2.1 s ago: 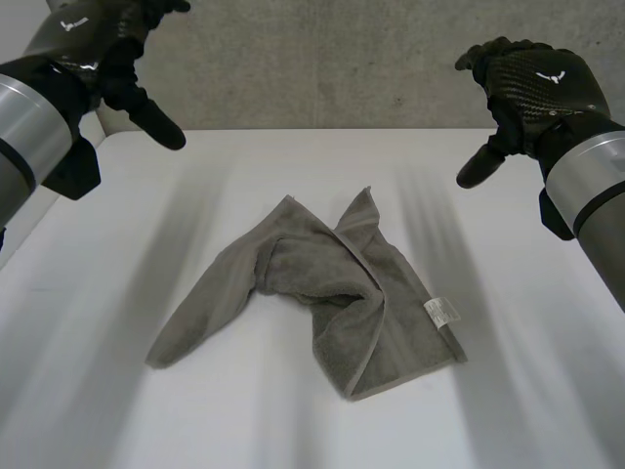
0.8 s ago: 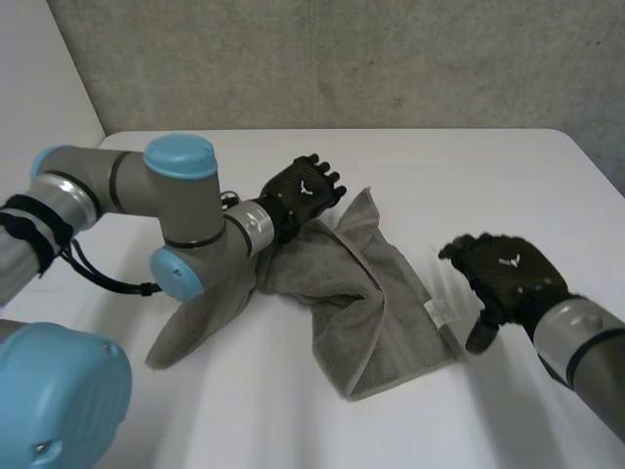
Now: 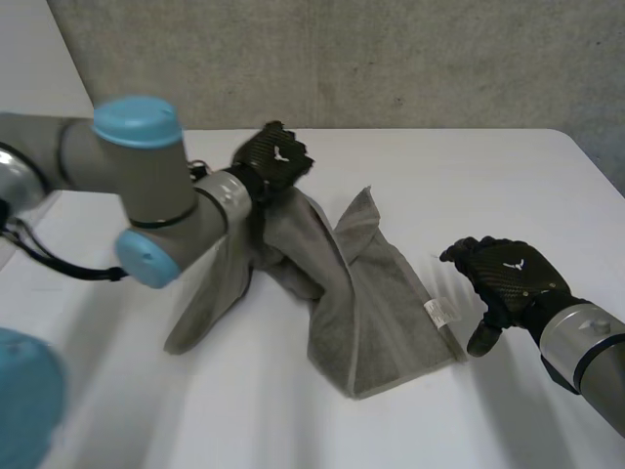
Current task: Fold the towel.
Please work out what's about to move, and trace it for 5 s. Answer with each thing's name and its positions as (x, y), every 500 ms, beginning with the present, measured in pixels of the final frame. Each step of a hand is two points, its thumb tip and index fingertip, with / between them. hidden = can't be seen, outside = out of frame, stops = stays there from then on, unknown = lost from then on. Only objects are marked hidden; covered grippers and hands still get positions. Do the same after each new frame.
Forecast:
grey towel: (326, 287) (308, 299) (298, 298) (279, 213) (284, 196) (318, 265) (318, 269) (317, 266) (313, 250) (308, 235) (306, 230)
left hand: (291, 188)/(311, 163) (182, 273)/(194, 247) (159, 273)/(173, 238) (157, 161)/(169, 127) (166, 158)/(180, 107) (191, 287)/(217, 204) (225, 282)/(253, 233) (250, 266)/(267, 242) (223, 236)/(238, 213) (195, 205)/(210, 184) (172, 196)/(186, 176)
right hand: (475, 351)/(443, 257) (380, 385)/(351, 290) (311, 409)/(302, 313) (349, 230)/(322, 157) (391, 190)/(353, 122) (436, 323)/(400, 240) (467, 328)/(440, 245) (457, 332)/(432, 249) (415, 333)/(395, 249) (373, 334)/(358, 249) (384, 318)/(373, 253)

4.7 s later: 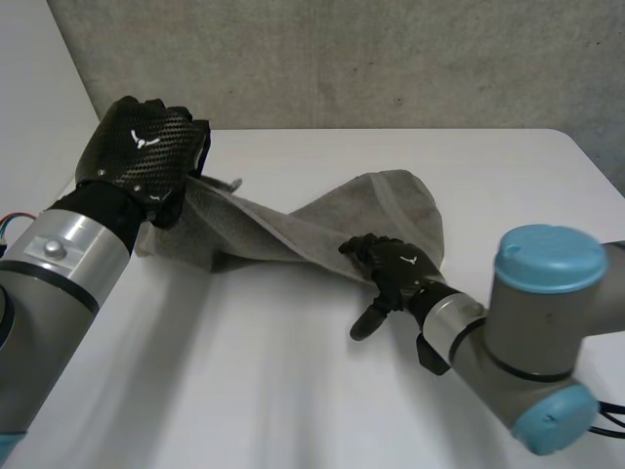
grey towel: (306, 229) (306, 232) (307, 234) (312, 112) (327, 235) (323, 238) (317, 222) (321, 238) (321, 243) (314, 237) (312, 240)
left hand: (184, 193)/(198, 172) (165, 198)/(177, 179) (146, 202)/(156, 187) outside (152, 158)/(162, 139) (158, 207)/(167, 186) (159, 263)/(171, 226) (165, 277)/(188, 203) (191, 287)/(221, 213) (150, 281)/(165, 207) (147, 275)/(173, 201)
right hand: (356, 334)/(343, 249) (402, 308)/(393, 255) (448, 281)/(443, 261) outside (499, 156)/(472, 125) (486, 213)/(457, 178) (481, 285)/(450, 243) (500, 310)/(468, 264) (500, 313)/(469, 265) stops

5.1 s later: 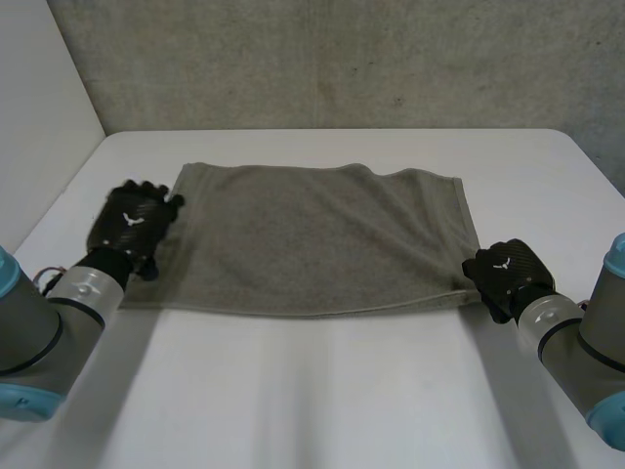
grey towel: (311, 241) (311, 241) (312, 241) (312, 239) (312, 240) (313, 240) (334, 275) (351, 283) (353, 264) stops
left hand: (150, 275)/(181, 201) (162, 318)/(202, 256) (159, 309)/(193, 252) (159, 294)/(183, 244) (161, 302)/(187, 253) (165, 301)/(188, 253) (148, 322)/(171, 291) (167, 287)/(188, 261) (200, 229)/(221, 185) (190, 239)/(220, 163) (194, 275)/(210, 183)
right hand: (499, 318)/(468, 269) (499, 318)/(468, 269) (499, 319)/(468, 270) (499, 319)/(468, 270) (499, 319)/(468, 270) (499, 320)/(468, 271) (542, 349)/(499, 310) (549, 307)/(508, 272) (518, 242)/(488, 191) (531, 238)/(501, 163) (530, 303)/(510, 236)

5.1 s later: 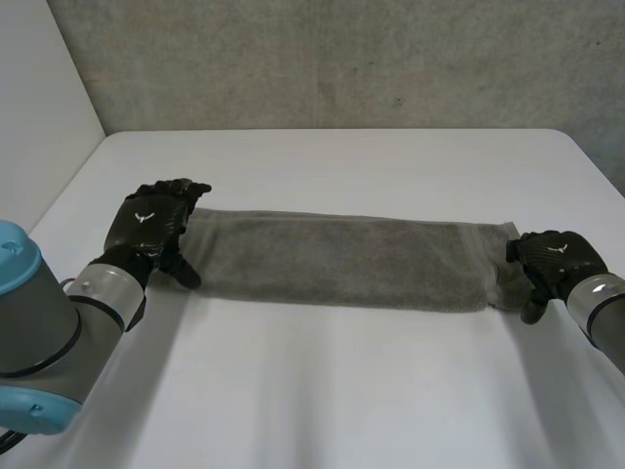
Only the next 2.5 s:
grey towel: (352, 261) (412, 270) (347, 266) (342, 273) (328, 274) (313, 276)
left hand: (195, 283)/(208, 189) (194, 283)/(206, 187) (194, 284)/(206, 188) (217, 260)/(233, 161) (217, 234)/(228, 128) (217, 208)/(222, 95)
right hand: (528, 319)/(511, 255) (623, 268)/(608, 224) (282, 253)/(262, 228) (393, 277)/(352, 208) (343, 288)/(309, 227) (293, 300)/(267, 245)

